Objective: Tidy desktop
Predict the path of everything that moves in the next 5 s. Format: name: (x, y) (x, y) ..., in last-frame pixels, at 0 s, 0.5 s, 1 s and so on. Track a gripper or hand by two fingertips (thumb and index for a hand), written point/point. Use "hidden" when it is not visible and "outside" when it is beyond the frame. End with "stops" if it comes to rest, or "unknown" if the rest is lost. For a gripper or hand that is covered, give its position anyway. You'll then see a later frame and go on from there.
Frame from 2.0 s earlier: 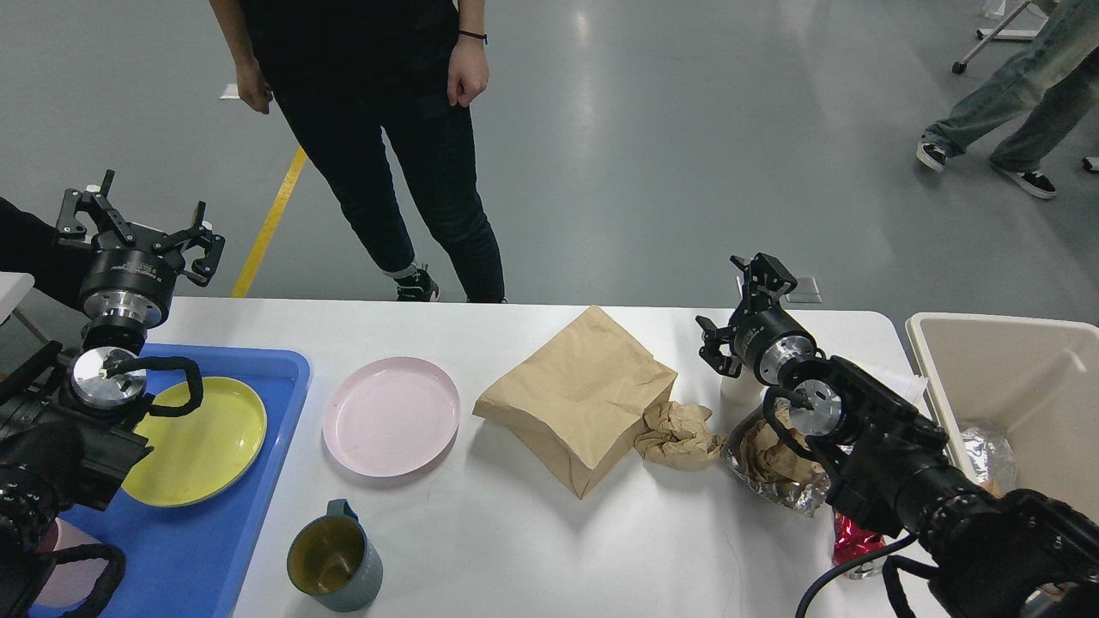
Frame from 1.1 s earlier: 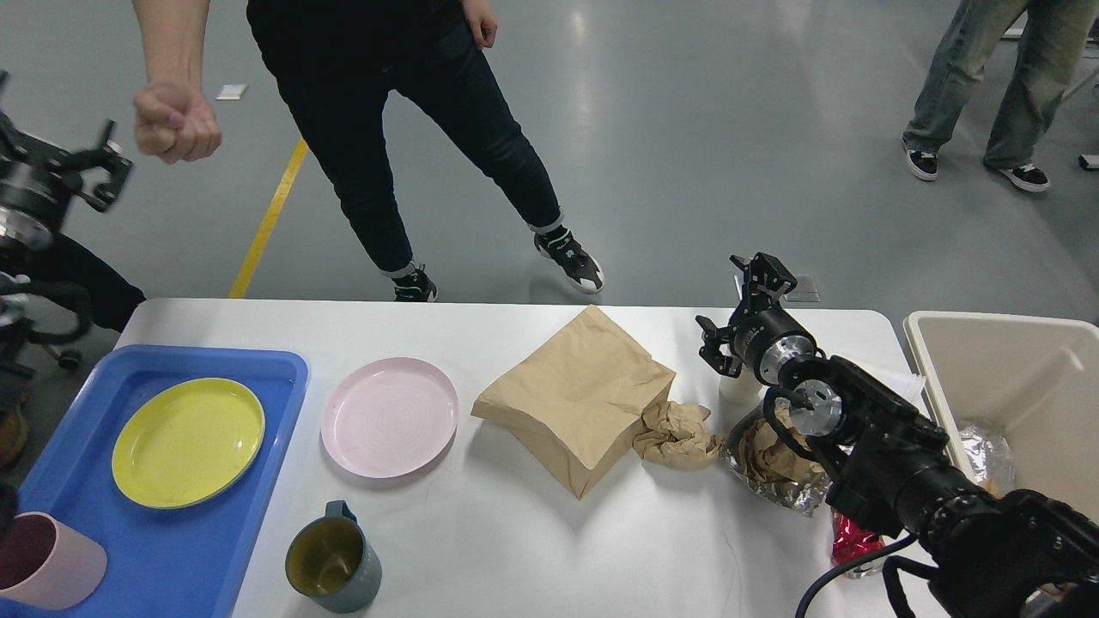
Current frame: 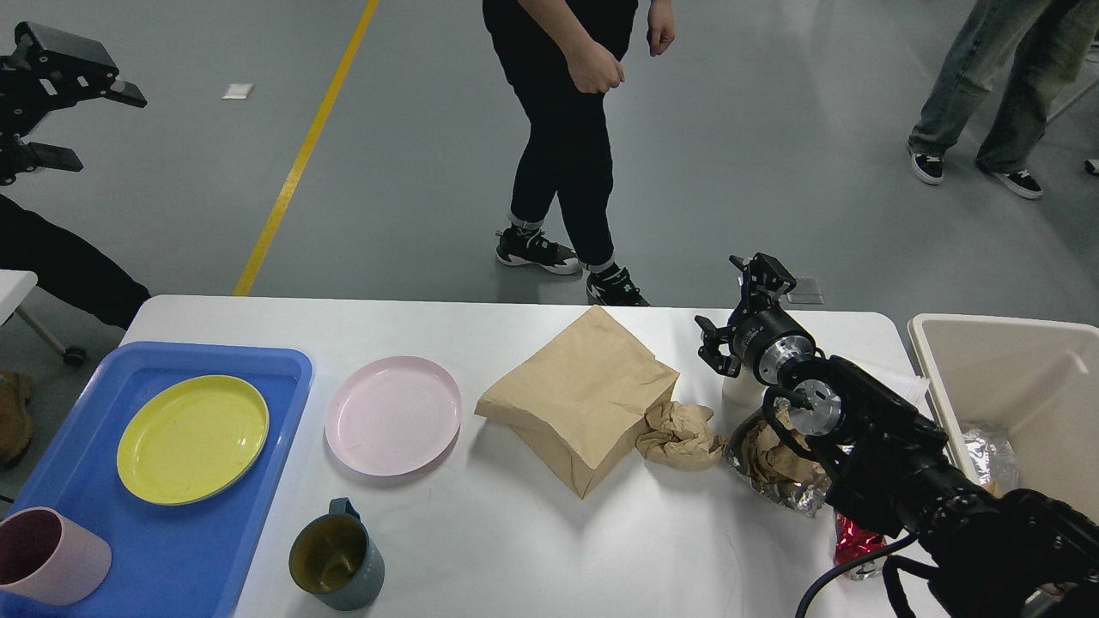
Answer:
hand on the left: (622, 76)/(613, 86) (705, 130)/(697, 140) (643, 117)/(633, 126) (749, 91)/(741, 103) (838, 98)/(829, 108) (947, 133)/(935, 142) (973, 155)/(953, 162) (1041, 136)/(1022, 144) (974, 62)/(960, 81) outside outside
hand on the right: (653, 46)/(658, 53) outside (762, 38)/(771, 27) (825, 24)/(836, 28) (838, 24)/(847, 12) outside outside outside (981, 21)/(974, 38) outside outside
robot's left gripper: (132, 96)/(73, 152) (153, 82)/(59, 118) (184, 16)/(57, 7) (232, 1)/outside (257, 53)/(133, 40) (244, 94)/(125, 83) (181, 294)/(78, 289) (226, 421)/(136, 423) (273, 516)/(189, 518) (297, 536)/(222, 518) (298, 523)/(221, 510)

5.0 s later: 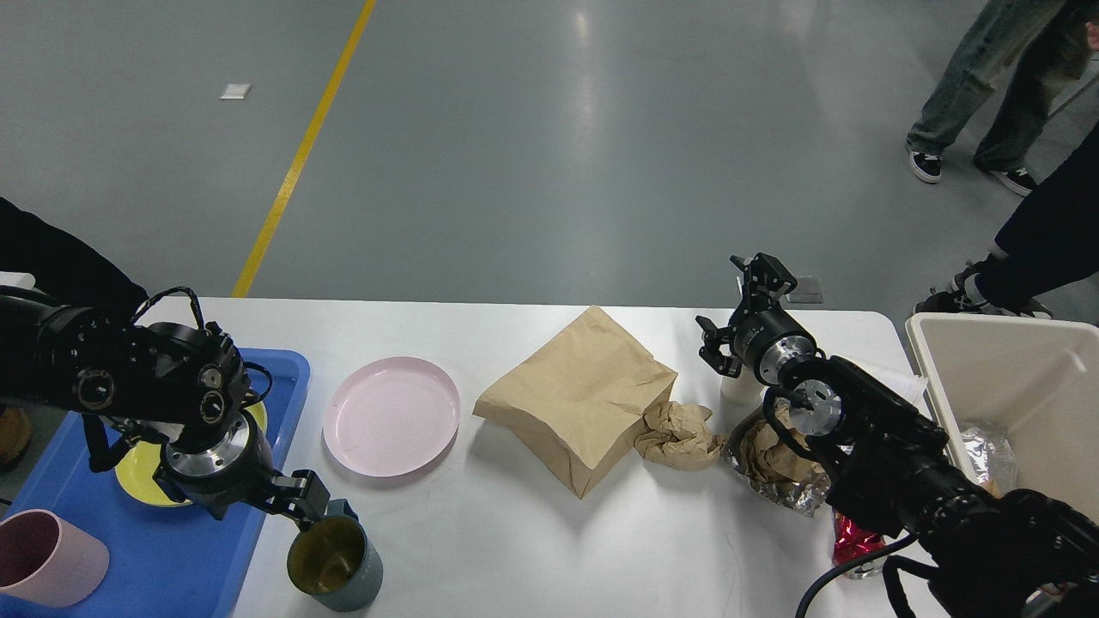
dark teal mug: (335, 560) (335, 560) (335, 560) (335, 560) (335, 560) (317, 570) (316, 571) (299, 542) (232, 392) (168, 318) (126, 403)
robot's left gripper: (298, 523)/(221, 511) (306, 550)/(227, 545) (307, 555)/(230, 551) (326, 561)/(256, 558) (303, 569)/(273, 567) (277, 580)/(277, 580) (272, 582)/(272, 582) (270, 556)/(270, 556) (179, 421)/(179, 421) (117, 260)/(117, 260) (2, 408)/(2, 408)

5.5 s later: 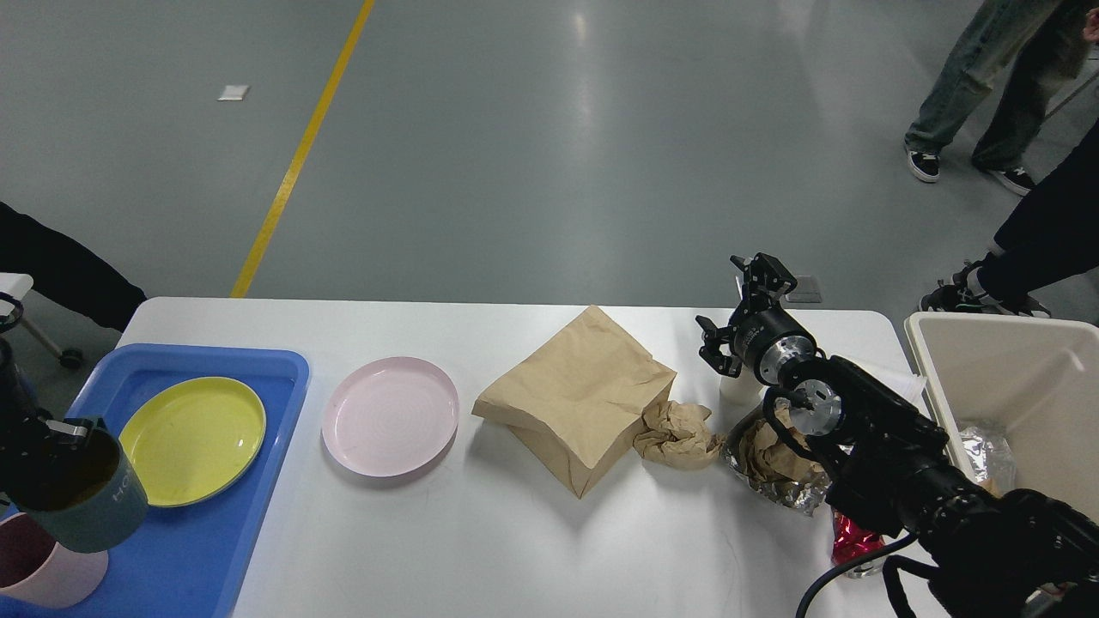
dark teal mug: (82, 491) (113, 505) (150, 522) (174, 540) (170, 547) (151, 557) stops
robot's left gripper: (27, 506)/(27, 506) (62, 536)/(62, 536) (98, 536)/(98, 536) (131, 554)/(131, 554) (132, 561)/(121, 561) (144, 542)/(83, 548) (108, 430)/(20, 437) (202, 159)/(109, 158) (272, 303)/(175, 291) (269, 294)/(173, 282) (276, 310)/(197, 310)

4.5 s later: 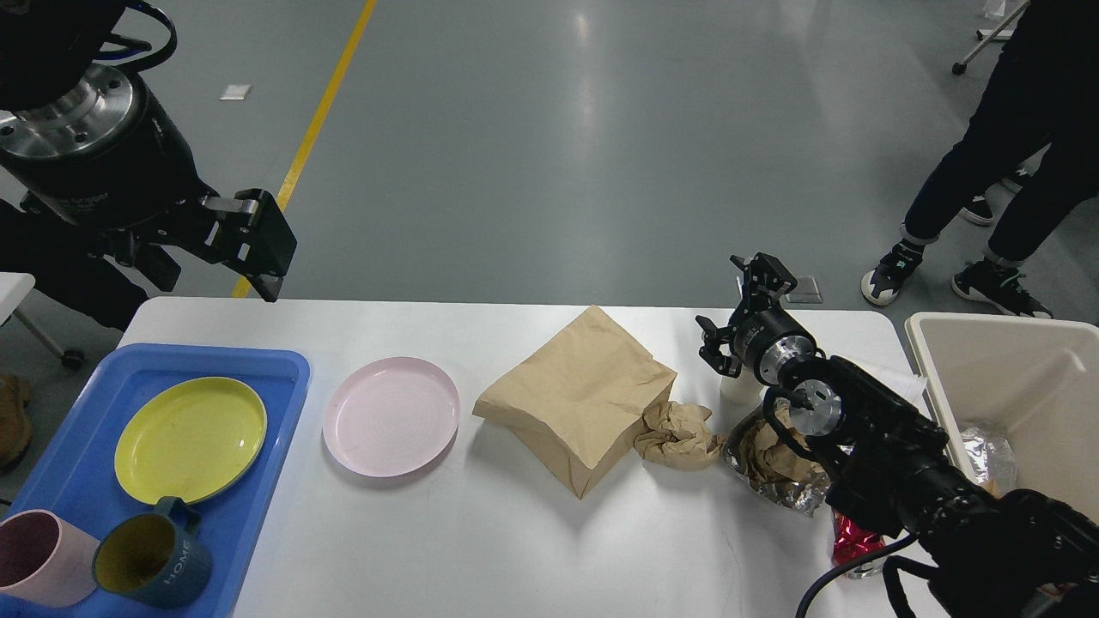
hand on the left: outside outside outside outside (1009, 37)/(1026, 45) (929, 21)/(944, 27) outside outside outside outside outside
robot's left gripper: (270, 291)/(174, 279) (280, 317)/(203, 318) (287, 346)/(224, 368) (320, 420)/(252, 453) (337, 416)/(280, 454) (364, 439)/(311, 476) (357, 432)/(307, 470) (361, 436)/(315, 473) (353, 443)/(326, 464) (347, 468)/(335, 476) (338, 482)/(338, 482)

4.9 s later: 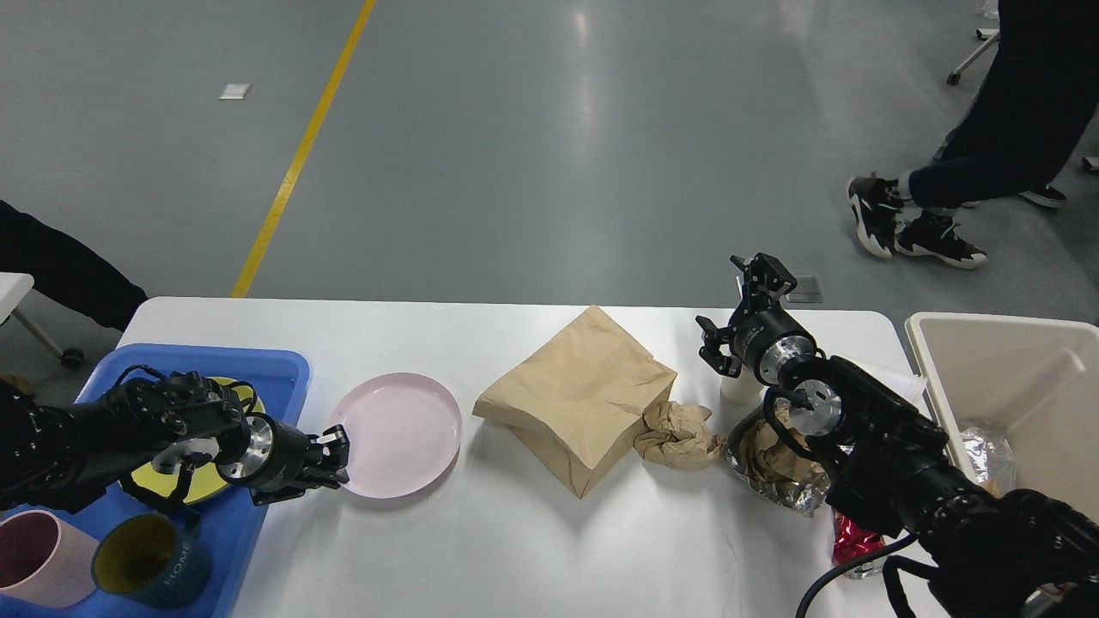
pink plate: (393, 436) (409, 448) (352, 406) (281, 225) (170, 262) (112, 325) (125, 395) (154, 436) (166, 425) (158, 406) (185, 410)
hand on the left: outside (1013, 5)/(1008, 12) (1042, 28)/(1045, 43) outside outside outside outside outside outside outside outside
robot's left gripper: (337, 479)/(337, 479) (343, 482)/(343, 482) (277, 445)/(277, 445) (177, 270)/(177, 270) (77, 274)/(77, 274) (14, 359)/(14, 359) (26, 424)/(26, 424) (66, 473)/(66, 473) (81, 459)/(81, 459) (74, 442)/(74, 442) (108, 442)/(108, 442)

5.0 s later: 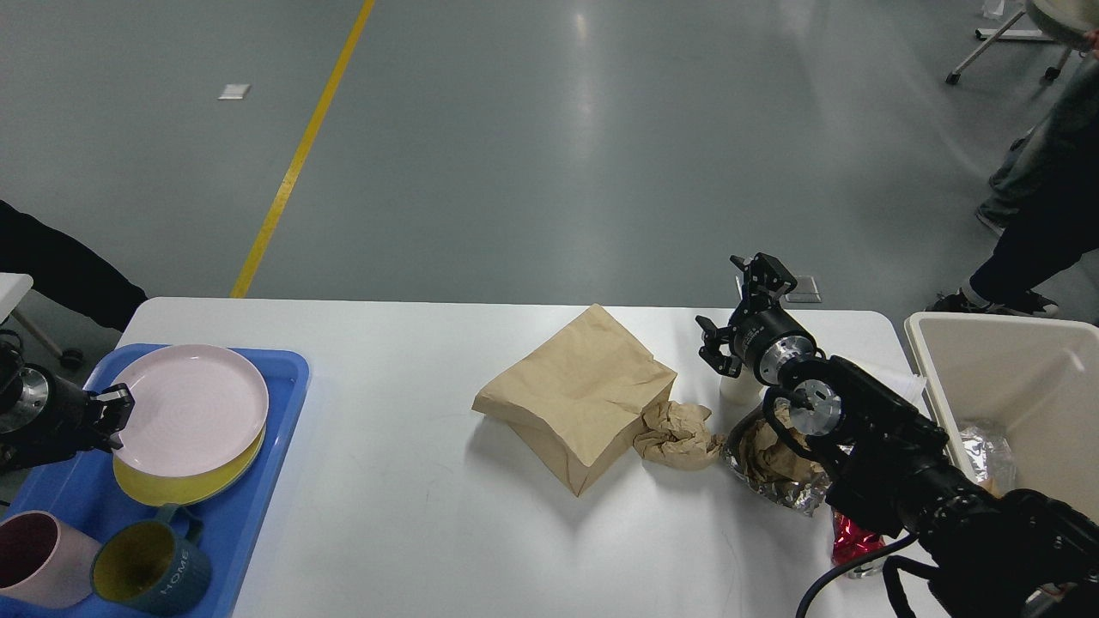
pink plate: (187, 410) (183, 436) stops
robot's left gripper: (108, 444)/(108, 444) (118, 435)/(59, 468) (93, 418)/(19, 464) outside (52, 142)/(45, 220) (50, 91)/(106, 165) (54, 108)/(120, 171) (221, 182)/(271, 235) (241, 168)/(296, 214) (273, 172)/(325, 218) (301, 197)/(354, 241)

